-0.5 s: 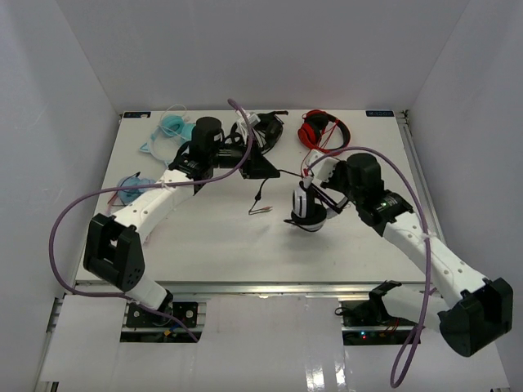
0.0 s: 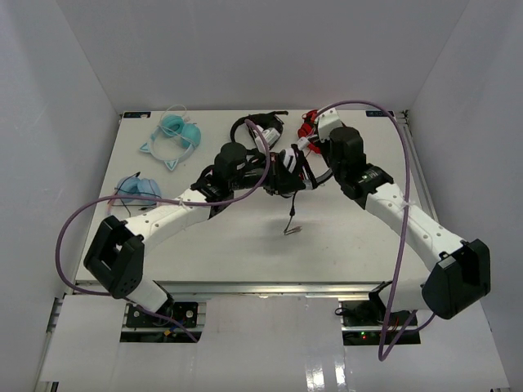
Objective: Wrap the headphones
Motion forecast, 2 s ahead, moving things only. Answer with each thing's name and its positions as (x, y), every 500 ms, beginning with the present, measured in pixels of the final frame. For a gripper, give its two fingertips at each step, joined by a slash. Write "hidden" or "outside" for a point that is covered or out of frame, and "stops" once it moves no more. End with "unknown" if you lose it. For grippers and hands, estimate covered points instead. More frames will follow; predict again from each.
black and white headphones: (301, 169) (304, 166) (304, 171) (291, 192) (286, 190)
robot's left gripper: (305, 186)/(306, 187) (310, 196)/(314, 197) (297, 216)/(306, 224) (250, 209)/(267, 229) (237, 213)/(255, 235)
robot's right gripper: (333, 143)/(334, 143) (331, 159)/(332, 159) (333, 165)/(334, 165) (323, 188)/(324, 188) (309, 185)/(326, 182)

